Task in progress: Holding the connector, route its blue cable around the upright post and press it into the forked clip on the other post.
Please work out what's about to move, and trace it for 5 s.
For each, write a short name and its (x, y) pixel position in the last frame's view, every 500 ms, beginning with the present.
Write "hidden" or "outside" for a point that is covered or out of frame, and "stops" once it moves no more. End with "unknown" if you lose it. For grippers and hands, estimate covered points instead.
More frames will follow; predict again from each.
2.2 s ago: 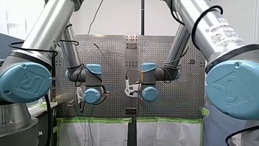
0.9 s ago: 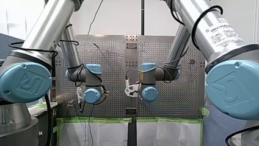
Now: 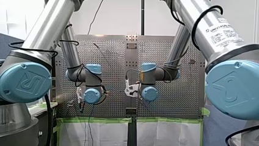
blue cable with connector: (97, 101) (97, 101) (95, 105) (94, 106) (96, 102) (97, 98) (93, 93) (91, 87) (92, 85) (91, 81) (88, 80)
robot's left gripper: (102, 89) (102, 89) (99, 91) (99, 91) (98, 85) (100, 72) (95, 63) (92, 48) (88, 33) (86, 32) (82, 34)
robot's right gripper: (139, 86) (139, 86) (134, 95) (135, 101) (137, 92) (136, 75) (134, 62) (131, 55) (129, 46) (126, 38) (127, 29)

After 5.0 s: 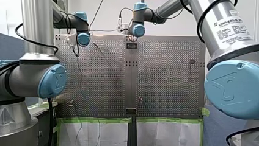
blue cable with connector: (88, 80) (86, 82) (84, 83) (83, 86) (85, 88) (88, 89) (90, 89) (93, 89) (95, 89) (97, 90) (98, 91)
robot's left gripper: (82, 34) (79, 41) (74, 46) (78, 52) (85, 56) (85, 57) (86, 58) stops
robot's right gripper: (127, 29) (124, 35) (123, 43) (124, 45) (124, 50) (125, 56) (126, 58) (128, 64) (137, 69) (145, 74) (151, 80)

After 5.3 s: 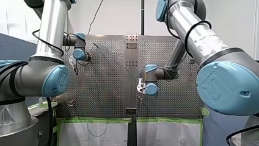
blue cable with connector: (100, 91) (104, 92) (109, 92) (113, 93) (112, 93) (110, 91) (109, 90) stops
robot's left gripper: (87, 58) (87, 58) (87, 58) (87, 58) (87, 58) (87, 59) (87, 59) (87, 59) (82, 57) (81, 52) (84, 37)
robot's right gripper: (153, 88) (155, 105) (161, 122) (168, 137) (167, 126) (167, 115) (168, 103) (167, 92) stops

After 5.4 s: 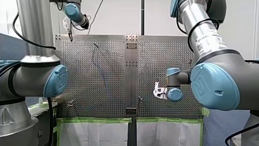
robot's left gripper: (86, 26) (92, 31) (92, 38) (92, 38) (89, 39) (85, 39) (85, 39) (87, 37) (93, 43) (99, 54) (107, 53)

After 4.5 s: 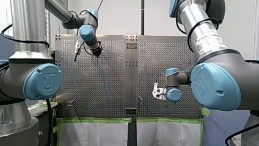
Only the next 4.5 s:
robot's left gripper: (99, 54) (107, 53) (113, 54) (108, 54) (98, 53) (97, 53) (96, 56) (98, 55) stops

